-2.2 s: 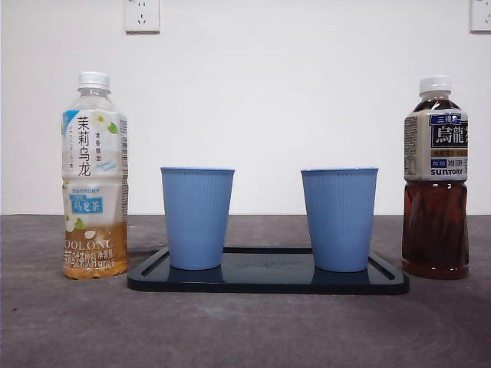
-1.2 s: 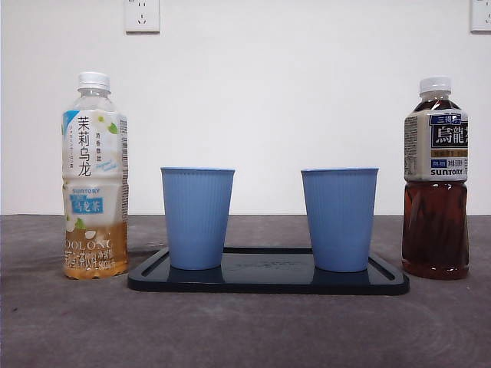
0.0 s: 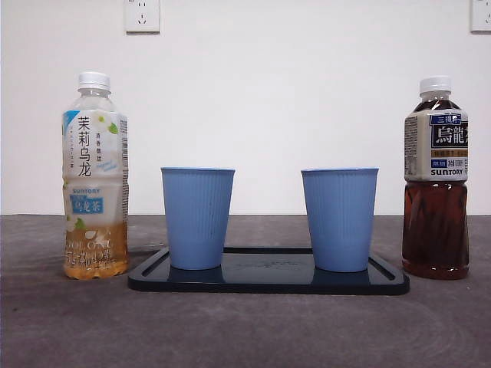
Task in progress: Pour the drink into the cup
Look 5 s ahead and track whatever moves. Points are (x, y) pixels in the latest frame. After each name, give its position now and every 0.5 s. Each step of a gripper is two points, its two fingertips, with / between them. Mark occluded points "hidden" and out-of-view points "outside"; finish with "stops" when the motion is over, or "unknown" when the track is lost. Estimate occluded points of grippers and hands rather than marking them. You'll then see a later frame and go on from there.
dark oolong tea bottle: (436, 181) (436, 181) (436, 181) (436, 181) (436, 181) (436, 181) (437, 181) (439, 181) (442, 142) (457, 96) (457, 92)
right gripper: outside outside outside outside (428, 97)/(487, 122) (403, 164)/(476, 181) (399, 193)/(464, 203) (404, 195)/(452, 201) (418, 164)/(456, 158) (461, 127)/(479, 111) (474, 123)/(484, 105)

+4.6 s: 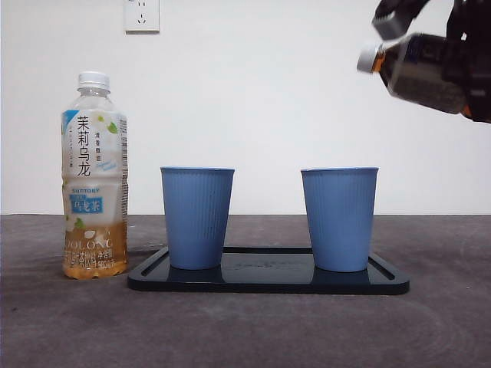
dark oolong tea bottle: (461, 86) (456, 94) (452, 100) (451, 100) (450, 112) (448, 149) (441, 181) stops
left gripper: outside outside outside outside outside outside outside outside outside (70, 48)/(3, 84) (114, 119)/(49, 147)
right gripper: (472, 119)/(485, 101) (475, 124)/(484, 105) (477, 129)/(483, 109) (466, 128)/(479, 110) (430, 134)/(466, 129) (415, 168)/(458, 168) (409, 195)/(452, 198) (407, 175)/(464, 180) (419, 109)/(483, 122) outside outside

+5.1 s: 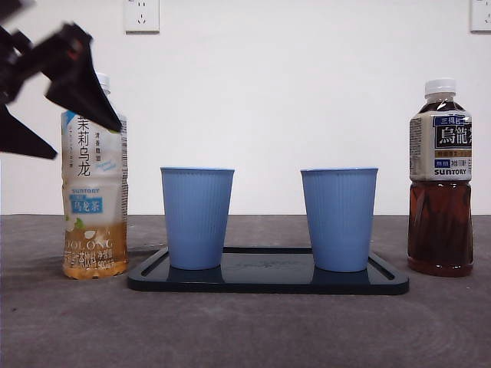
jasmine tea bottle with white label: (95, 179) (95, 178) (85, 156) (69, 124) (69, 106) (79, 146) (82, 134) (74, 132) (71, 138) (79, 136) (88, 61)
left gripper: (120, 130)/(56, 156) (142, 172)/(80, 193) (126, 154)/(69, 164) (106, 132)/(58, 128) (87, 133)/(59, 112) (79, 180)/(70, 153) (84, 168)/(74, 142) (74, 166)/(65, 140) (66, 173)/(61, 146) (76, 172)/(68, 145) (110, 87)/(76, 72)

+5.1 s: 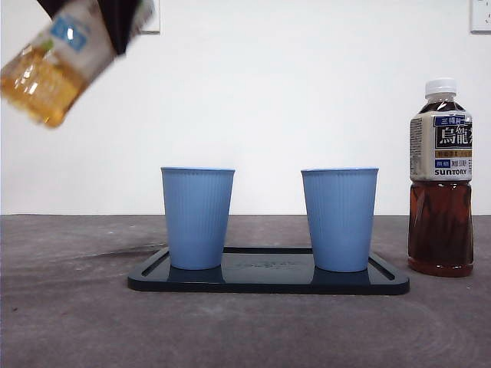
jasmine tea bottle with white label: (90, 32) (82, 104) (105, 159) (104, 178) stops
left gripper: (122, 54)/(78, 44) (117, 111)/(68, 111) (137, 161)/(90, 165) (147, 174)/(86, 181) (129, 90)/(52, 109) outside outside outside outside outside outside

